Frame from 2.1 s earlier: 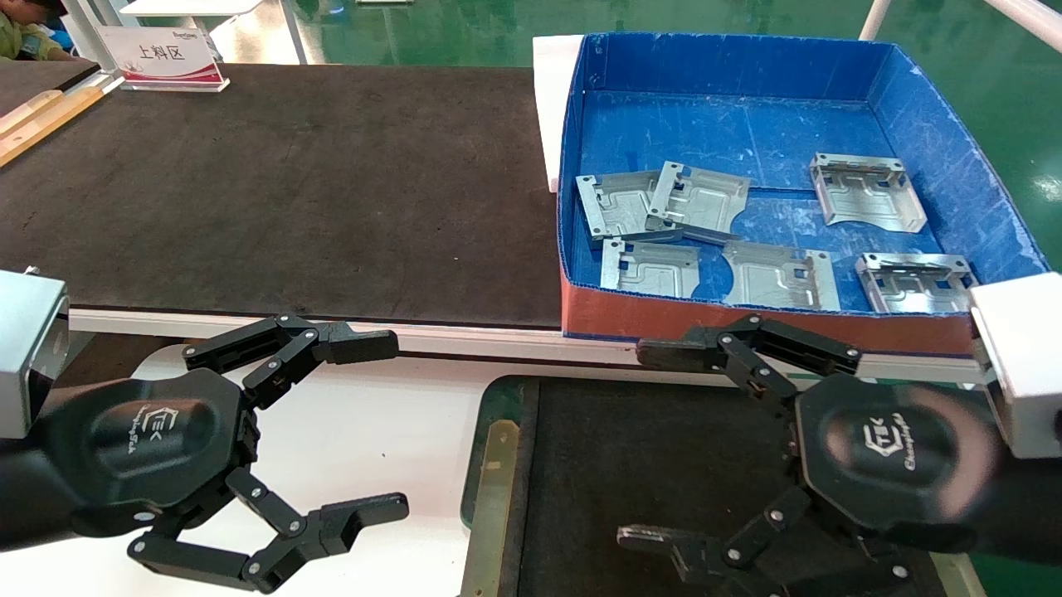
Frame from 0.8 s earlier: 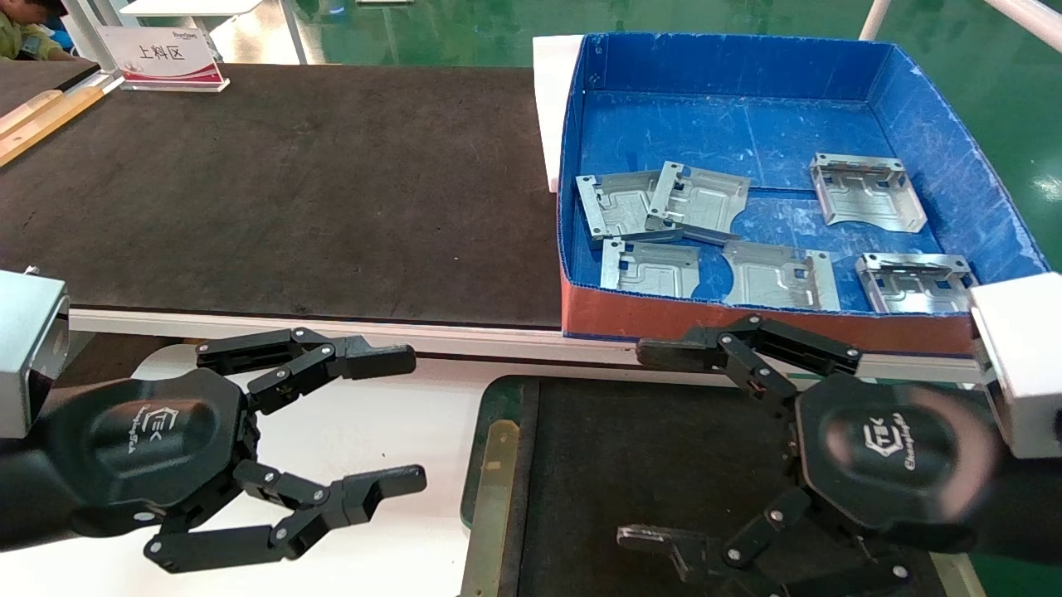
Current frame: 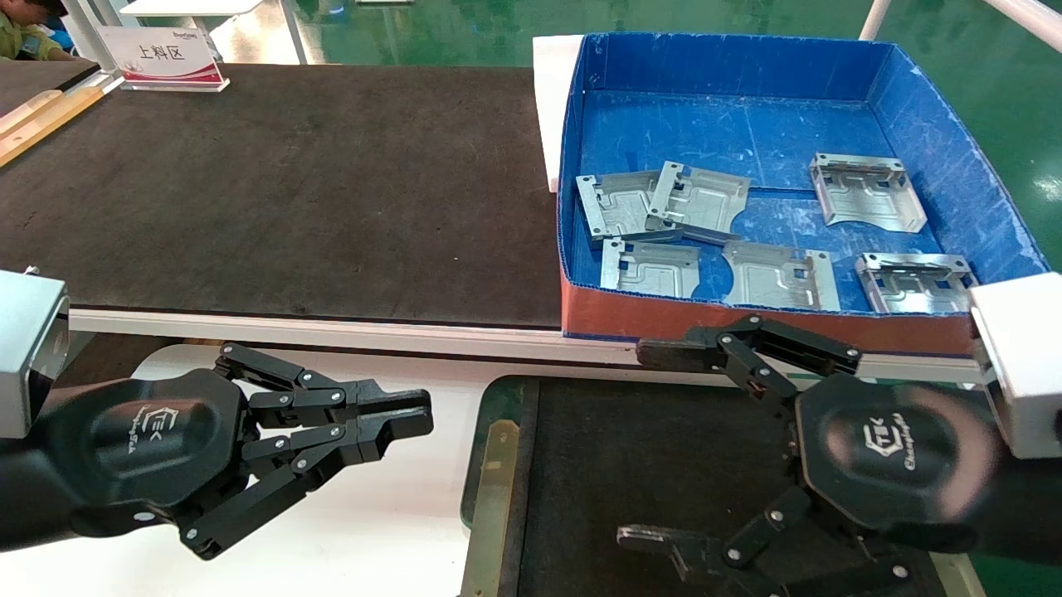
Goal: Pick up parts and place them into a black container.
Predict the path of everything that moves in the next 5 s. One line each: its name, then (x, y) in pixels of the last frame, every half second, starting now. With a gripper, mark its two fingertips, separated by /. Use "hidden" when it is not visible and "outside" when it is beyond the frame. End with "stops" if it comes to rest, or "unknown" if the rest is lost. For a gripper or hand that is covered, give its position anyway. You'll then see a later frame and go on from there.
left gripper: (430, 401)/(431, 421) (428, 397)/(431, 426) (427, 386)/(433, 439) (414, 362)/(423, 475) (400, 348)/(410, 499) stops
right gripper: (637, 353)/(619, 537) (662, 296)/(636, 459) (700, 210)/(660, 341) (809, 91)/(747, 180) (920, 62)/(835, 116) (901, 127)/(849, 136) (850, 174)/(832, 168) (825, 187)/(814, 182) (815, 193)/(802, 188) (815, 196)/(803, 191) (820, 199)/(809, 194)

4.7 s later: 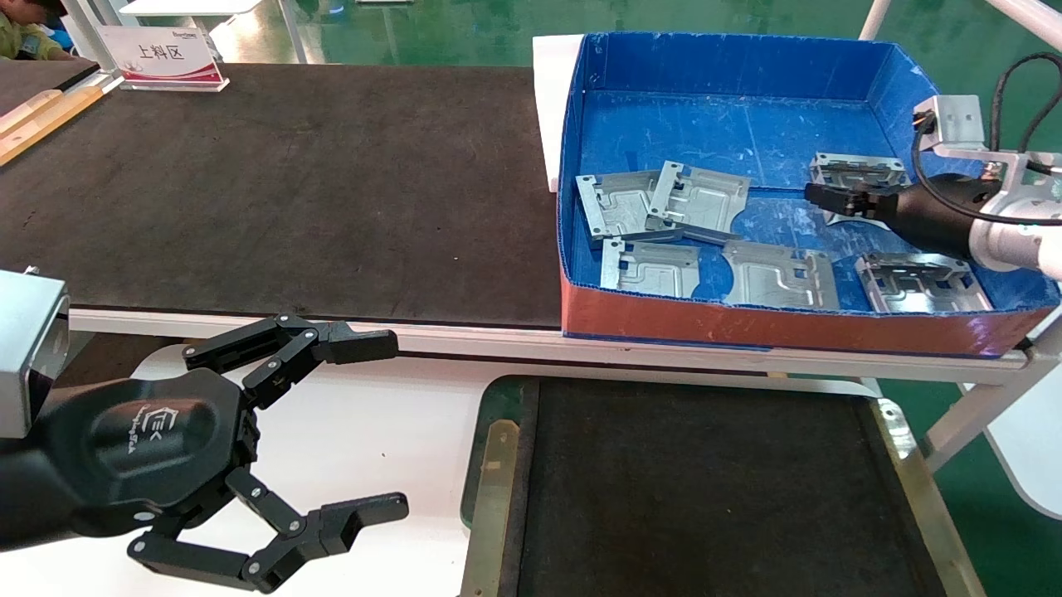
silver metal plate: (868, 192) (865, 190) (862, 183) (846, 173) (796, 207) (745, 241) (693, 346) (650, 526) (650, 564) (626, 526) (606, 486)
right gripper: (816, 197)/(805, 192) (821, 200)/(811, 194) (824, 198)/(816, 191) (814, 189)/(806, 184) (775, 230)/(770, 232) (737, 271)/(734, 280) (692, 384)/(690, 397) (650, 569)/(648, 580) (648, 592)/(646, 595) (619, 565)/(618, 576) (594, 519)/(594, 529)

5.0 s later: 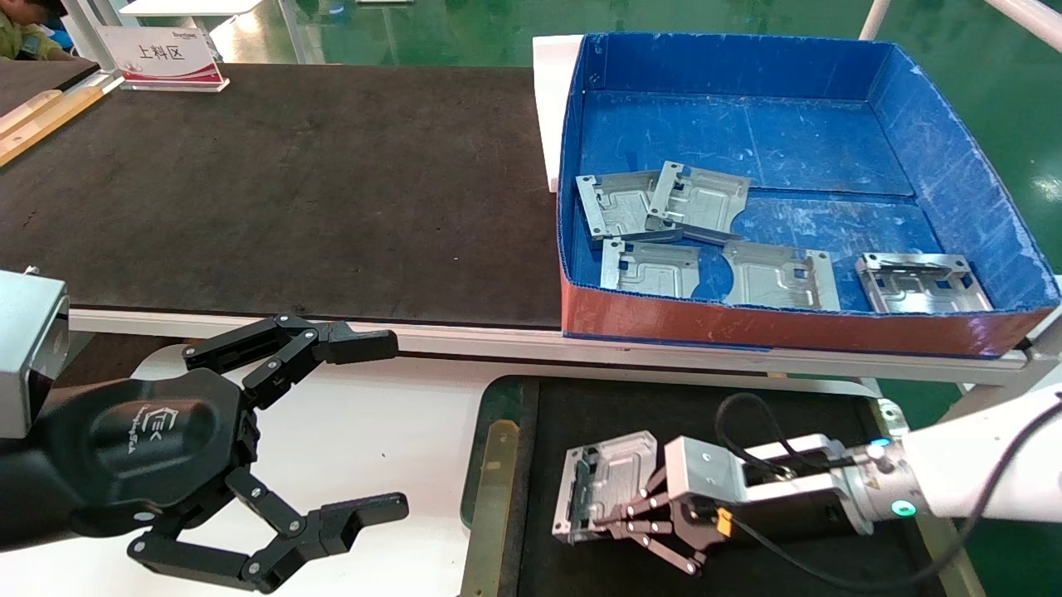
silver metal plate: (606, 486) (594, 469) (586, 468) (588, 465) (590, 462) (586, 448) stops
right gripper: (594, 519)/(594, 529) (581, 502)/(581, 511) (573, 502)/(573, 511) (579, 498)/(579, 507) (586, 494)/(586, 504) (584, 479)/(584, 489) (577, 471)/(577, 483) (566, 478)/(568, 526) (577, 355)/(568, 460) (588, 255)/(570, 406) (597, 260)/(577, 413)

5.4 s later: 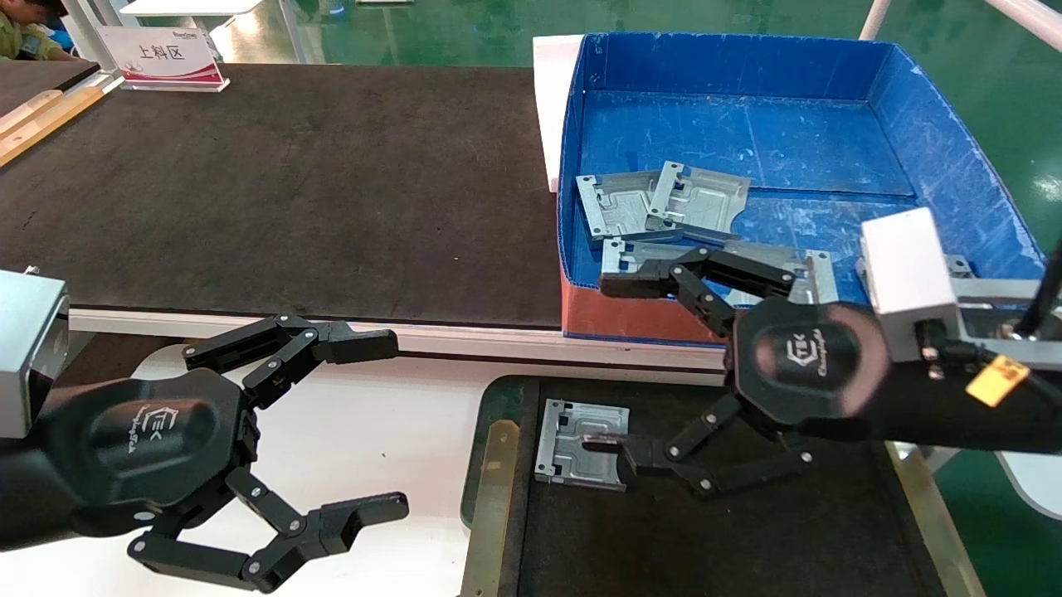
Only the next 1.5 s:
right gripper: (602, 285)/(582, 441) (614, 309)/(595, 474) (628, 336)/(608, 512) (637, 353)/(619, 541)

